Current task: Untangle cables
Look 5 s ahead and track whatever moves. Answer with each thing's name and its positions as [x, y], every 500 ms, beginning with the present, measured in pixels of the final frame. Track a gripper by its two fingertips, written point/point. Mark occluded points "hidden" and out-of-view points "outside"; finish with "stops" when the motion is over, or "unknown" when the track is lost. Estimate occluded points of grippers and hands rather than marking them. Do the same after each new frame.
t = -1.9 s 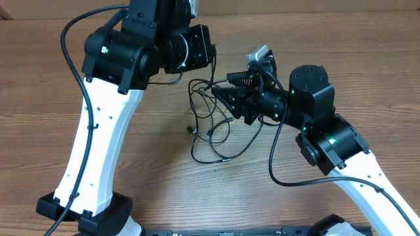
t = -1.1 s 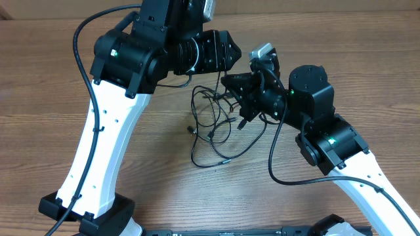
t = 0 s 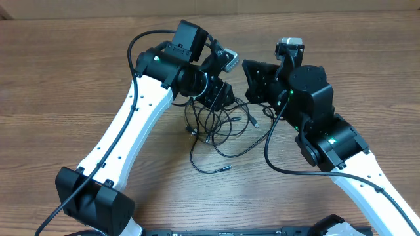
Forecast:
thin black cable with white tag: [206, 121] [206, 121] [206, 121] [207, 121] [207, 116] [202, 114] [196, 116] [190, 117] [185, 118] [178, 117] [172, 115]
robot's left gripper: [221, 93]/[233, 101] [214, 108]/[227, 116] [217, 110]/[230, 118] [221, 116]/[228, 120] [235, 79]/[235, 79] [230, 41]/[231, 41] [179, 62]/[179, 63] [157, 67]/[186, 70] [172, 86]/[199, 89] [192, 112]/[215, 110] [203, 115]/[220, 114]
robot's right gripper: [246, 64]/[246, 64] [272, 100]/[279, 103] [281, 98]/[290, 102] [279, 100]/[288, 104] [279, 101]/[288, 105] [268, 95]/[278, 99] [262, 98]/[272, 100] stops

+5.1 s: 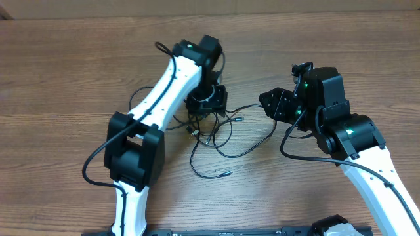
thin black cable with white tag: [171, 115] [171, 114] [171, 113] [175, 107] [166, 87] [146, 64] [137, 56] [110, 58] [102, 78] [94, 98] [47, 113]
long black cable: [209, 133] [209, 132] [207, 131] [202, 124] [183, 111] [163, 107] stops
short black USB cable: [237, 123] [236, 123] [236, 122] [232, 117] [209, 101] [181, 87] [180, 88] [177, 90] stops
robot's left gripper: [207, 117]/[225, 116] [208, 117]/[216, 117] [204, 113]/[204, 113] [193, 88]/[193, 88] [136, 1]/[136, 1] outside outside outside outside [35, 49]/[36, 49] outside

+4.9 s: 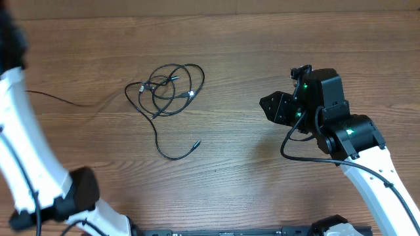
thin black cable with white tag: [56, 98] [13, 170] [23, 72] [53, 110] [50, 135] [54, 144] [61, 150] stops
robot's left gripper: outside outside outside [34, 75]/[34, 75] [26, 81]/[26, 81] [14, 97]/[38, 66] [38, 82]/[66, 58] [77, 89]/[108, 72] [95, 101]/[131, 89] [142, 92]/[169, 80] [157, 89]/[168, 72]

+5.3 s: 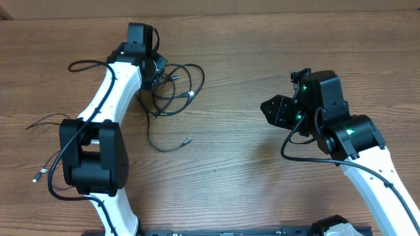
long black cable: [162, 104] [177, 50] [197, 51] [213, 80] [166, 58] [118, 36] [91, 53] [68, 76] [63, 88] [77, 87] [83, 87]
short black USB cable: [177, 90] [189, 45] [209, 61] [230, 107] [232, 107] stops
robot's left gripper: [157, 72]/[157, 72] outside outside outside outside outside [8, 17]/[9, 17] [30, 43]/[30, 42] [15, 49]/[16, 48] outside/[26, 36] [5, 69]/[34, 37]
robot's right gripper: [264, 107]/[274, 109] [264, 107]/[274, 109] [260, 92]/[272, 95] [253, 88]/[267, 90] [251, 96]/[262, 98] [259, 107]/[270, 110] stops

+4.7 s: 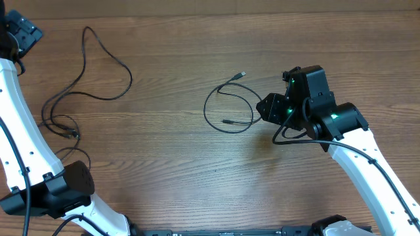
short black USB cable: [234, 107] [234, 107] [234, 107] [234, 107] [234, 107] [223, 100] [185, 93] [132, 97] [79, 102] [72, 103] [72, 103]
robot's left gripper: outside/[26, 36] [26, 62]/[53, 32] [137, 38]/[171, 35] [207, 89]/[237, 86] [232, 103]/[252, 97] [229, 92]/[229, 92] [156, 33]/[156, 33] [5, 37]/[7, 36] [5, 67]/[35, 33] [93, 46]/[133, 40] [120, 106]/[155, 102]
robot's right gripper: [259, 107]/[271, 110] [259, 107]/[271, 110] [277, 114]/[295, 121] [304, 115]/[328, 132] [304, 116]/[329, 133] [304, 116]/[329, 133] [304, 116]/[329, 132] [304, 116]/[329, 132] [297, 105]/[322, 121] [257, 99]/[287, 101] [282, 111]/[314, 118]

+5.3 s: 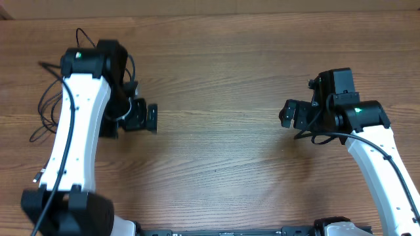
robot's left gripper: [120, 139]/[156, 134] [92, 140]/[134, 135] [63, 197]/[111, 188] [71, 213]/[117, 204] stops
robot's right gripper: [282, 116]/[314, 122] [288, 106]/[321, 112] [301, 108]/[338, 111] [298, 118]/[334, 121] [298, 106]/[334, 108] [299, 107]/[337, 108] [309, 130]/[347, 128] [312, 130]/[351, 125] [306, 127]/[344, 121] [294, 135]/[331, 128] [294, 135]/[331, 128]

